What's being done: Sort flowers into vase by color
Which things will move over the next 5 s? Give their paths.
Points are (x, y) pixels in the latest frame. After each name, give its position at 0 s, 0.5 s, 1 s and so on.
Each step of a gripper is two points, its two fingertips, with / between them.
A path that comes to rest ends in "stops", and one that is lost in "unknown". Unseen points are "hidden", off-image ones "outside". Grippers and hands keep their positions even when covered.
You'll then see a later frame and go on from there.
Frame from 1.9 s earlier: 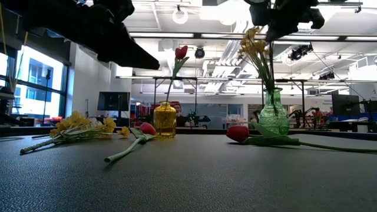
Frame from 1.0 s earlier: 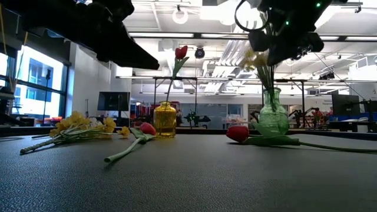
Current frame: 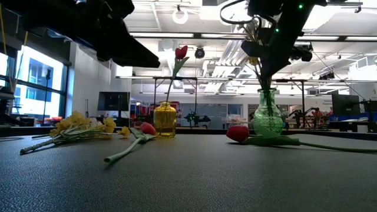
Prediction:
yellow flower bunch: (262, 79) (263, 79) (266, 78) (271, 76) (274, 74) (277, 72) (278, 69) stops
left gripper: (160, 65)/(158, 61) (160, 64)/(158, 60) (160, 64)/(158, 60) (160, 64)/(158, 60) (160, 64)/(158, 59) (159, 63)/(157, 59) (159, 63)/(157, 59) (157, 63)/(155, 58) (150, 73)/(149, 68) (136, 89)/(137, 85) (113, 110)/(117, 104)
right gripper: (262, 78)/(266, 78) (263, 82)/(267, 82) (261, 77)/(266, 77) (258, 66)/(263, 66) (260, 68)/(265, 68) (262, 72)/(266, 71) (257, 41)/(270, 41) (268, 13)/(279, 23) (255, 22)/(265, 32) (197, 69)/(202, 72) (179, 88)/(182, 89)

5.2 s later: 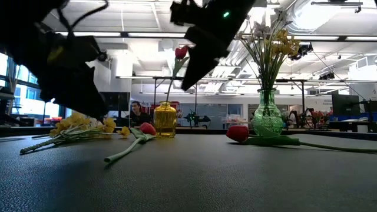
red tulip: (137, 140) (137, 140) (145, 136) (158, 121) (171, 91) (170, 62) (169, 32) (173, 30) (180, 46) (180, 69) (183, 72)
left gripper: (102, 120)/(107, 111) (127, 134)/(141, 125) (136, 141)/(146, 141) (146, 128)/(150, 127) (154, 96)/(157, 94) (161, 64)/(163, 62) (168, 33)/(169, 30) (175, 29)/(175, 26) (181, 44)/(181, 41) (184, 50)/(181, 46) (181, 36)/(178, 33)
right gripper: (182, 89)/(186, 90) (213, 68)/(217, 70) (215, 65)/(219, 67) (230, 63)/(235, 65) (253, 59)/(257, 62) (252, 49)/(257, 52) (252, 40)/(256, 43) (251, 36)/(255, 40) (251, 37)/(255, 41) (251, 37)/(255, 41) (267, 55)/(272, 59)

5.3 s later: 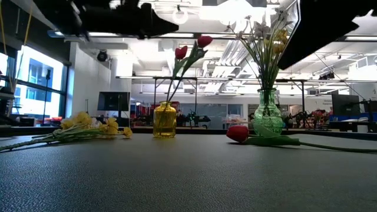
yellow flower bunch: (75, 132) (75, 132) (75, 132) (75, 132) (75, 132) (75, 132) (101, 133) (117, 114) (156, 22) (164, 11) (169, 7)
left gripper: (178, 28)/(177, 26) (141, 26)/(141, 24) (118, 28)/(121, 23) (77, 64)/(82, 60) (36, 100)/(44, 96) (39, 139)/(47, 138) (54, 143)/(58, 142) (68, 121)/(74, 120) (148, 34)/(150, 28) (167, 16)/(167, 12) (171, 17)/(172, 12)
right gripper: (277, 65)/(282, 69) (276, 85)/(286, 94) (263, 78)/(271, 81) (228, 64)/(234, 69) (193, 50)/(197, 56) (190, 56)/(194, 61) (209, 62)/(214, 66) (279, 70)/(289, 74) (292, 81)/(299, 85) (244, 46)/(249, 51) (193, 14)/(197, 18)

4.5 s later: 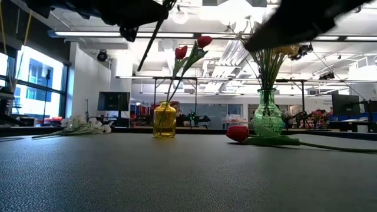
yellow flower bunch: (164, 11) (169, 7) (170, 3) (168, 3) (169, 2) (175, 3) (180, 3) (246, 3) (282, 14) (293, 10) (292, 12)
left gripper: (167, 16)/(167, 12) (171, 17)/(172, 12) (171, 13)/(172, 8) (169, 11)/(170, 7) (168, 14)/(168, 8) (167, 22)/(165, 14) (166, 29)/(162, 20) (163, 39)/(159, 29) (176, 57)/(174, 48) (186, 58)/(184, 49) (187, 56)/(186, 47)
right gripper: (244, 46)/(249, 51) (193, 14)/(197, 18) (173, 0)/(178, 0) (170, 0)/(175, 0) (169, 0)/(174, 0) outside outside outside (280, 25)/(285, 25) (292, 2)/(296, 3) (286, 8)/(290, 10)

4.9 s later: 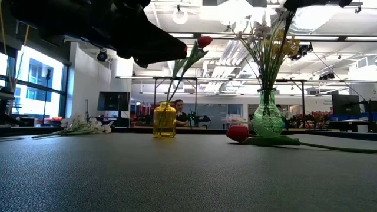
yellow flower bunch: (292, 11) (293, 13) (290, 14) (287, 19) (281, 28) (278, 30) (274, 34) (270, 38) (265, 43) (263, 53) (263, 59)
left gripper: (187, 56)/(186, 47) (187, 56)/(186, 47) (188, 49)/(187, 38) stops
right gripper: (285, 6)/(289, 8) (290, 16)/(294, 18) (286, 13)/(291, 15) (285, 22)/(289, 25) (275, 26)/(279, 29) (273, 27)/(277, 30) (269, 31)/(273, 34) (265, 35)/(269, 38) (261, 42)/(265, 45) (261, 55)/(265, 58) (263, 65)/(267, 68)

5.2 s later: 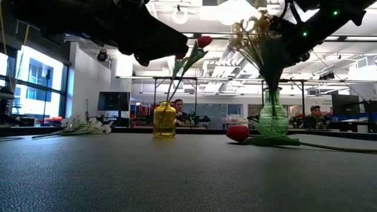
yellow flower bunch: (263, 60) (264, 58) (265, 56) (264, 57) (263, 61) (266, 58) (272, 57) stops
right gripper: (264, 68)/(268, 71) (263, 58)/(267, 61) (261, 48)/(267, 51) (261, 47)/(266, 50) (261, 58)/(266, 60) (260, 47)/(266, 50) (266, 43)/(274, 47) (270, 37)/(281, 43) (275, 30)/(288, 38) (290, 27)/(302, 38) (307, 32)/(317, 44)

